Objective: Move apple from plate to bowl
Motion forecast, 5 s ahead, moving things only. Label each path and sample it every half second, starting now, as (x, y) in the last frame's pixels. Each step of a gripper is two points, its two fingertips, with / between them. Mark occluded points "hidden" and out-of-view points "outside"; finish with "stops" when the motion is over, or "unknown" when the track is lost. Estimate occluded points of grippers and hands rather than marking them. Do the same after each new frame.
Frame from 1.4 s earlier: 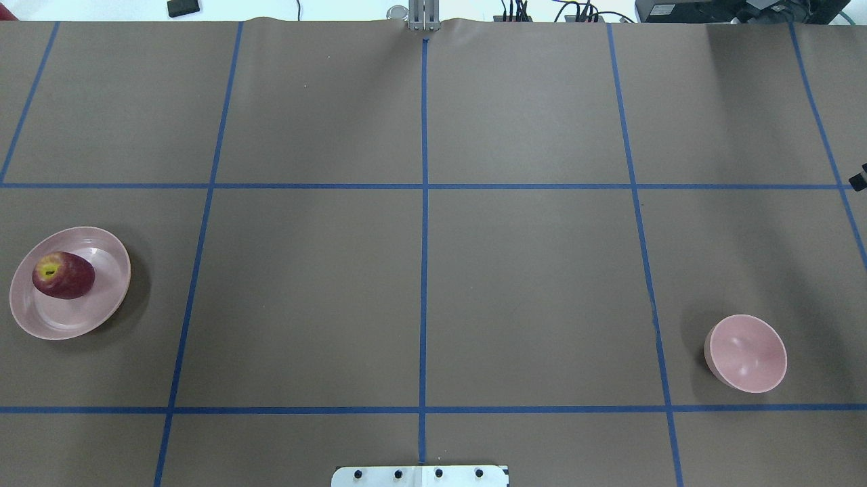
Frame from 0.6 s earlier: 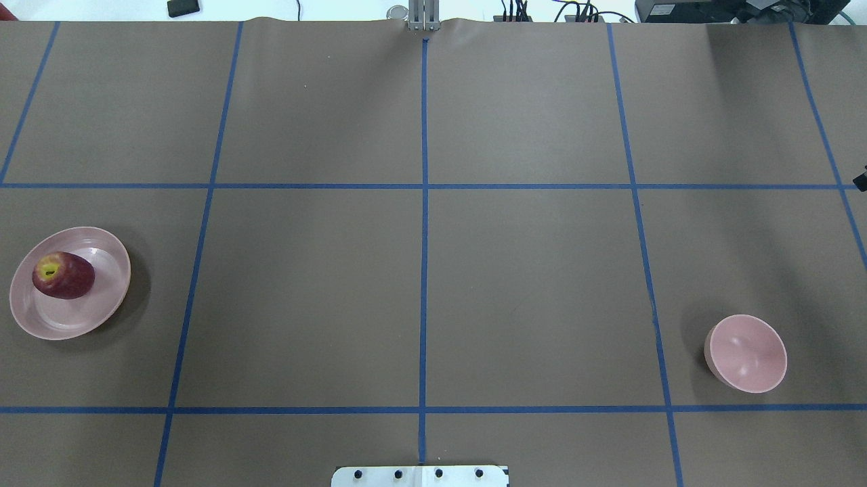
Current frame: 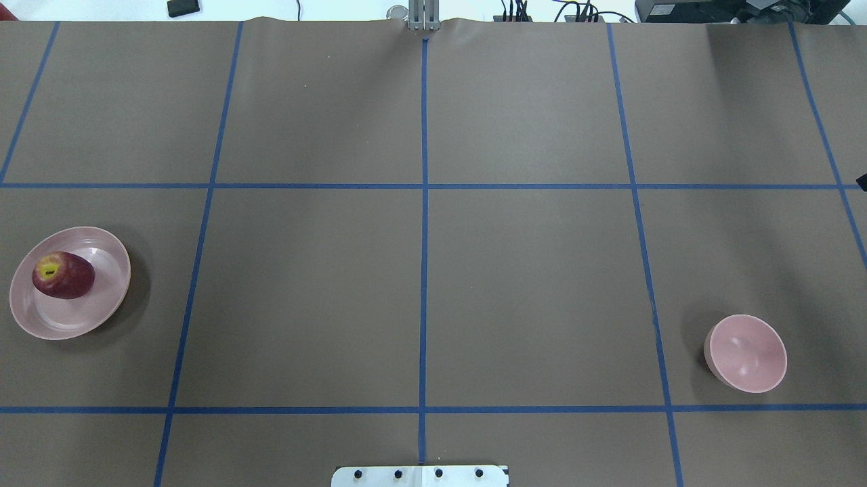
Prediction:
small pink bowl: (745, 353) (745, 353) (745, 353) (745, 353) (745, 353) (745, 353) (736, 341) (718, 315) (700, 289) (541, 199) (441, 172)
robot's right gripper: (864, 186)/outside (863, 187)/outside (855, 194)/outside (809, 261)/(847, 237) (776, 316)/(817, 295) (758, 343)/(800, 320) (754, 351)/(782, 336) (770, 345)/(772, 344) (724, 288)/(726, 288) (571, 203)/(573, 203) (473, 188)/(475, 188)

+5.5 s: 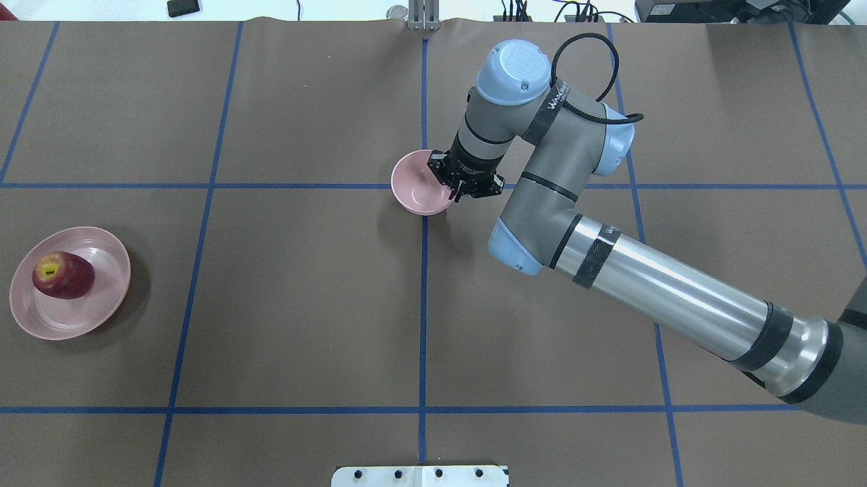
red apple: (64, 275) (64, 275) (64, 275) (64, 275) (64, 275) (64, 275) (70, 272) (122, 242) (275, 207) (405, 177) (423, 176)
robot's left gripper: outside outside outside/(32, 234) (6, 255)/(62, 261) (29, 268)/(81, 271) (35, 275)/(87, 278) (47, 275)/(90, 277) (87, 252)/(131, 252) (243, 210)/(292, 204) (382, 179)/(427, 171) (405, 178)/(448, 171)
robot's right gripper: (454, 198)/(457, 198) (449, 197)/(459, 201) (462, 173)/(506, 193) (529, 178)/(577, 197) (531, 183)/(579, 201) (539, 175)/(587, 194) (634, 168)/(683, 185) (756, 188)/(807, 195) (809, 201)/(862, 203) (818, 205)/outside (818, 209)/outside

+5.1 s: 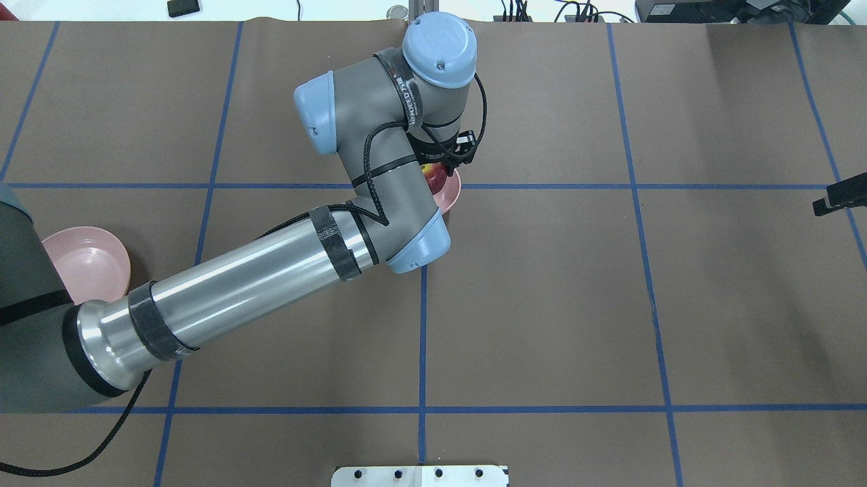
robot's left gripper: (405, 179)/(447, 172) (406, 187)/(447, 180) (407, 188)/(451, 181) (405, 185)/(454, 178) (318, 177)/(372, 177) (83, 163)/(141, 178) outside outside outside stops
robot's right gripper: (818, 210)/outside (821, 211)/outside (821, 213)/outside (824, 212)/outside (843, 201)/outside (849, 190)/outside (850, 189)/outside (852, 182)/outside outside outside outside

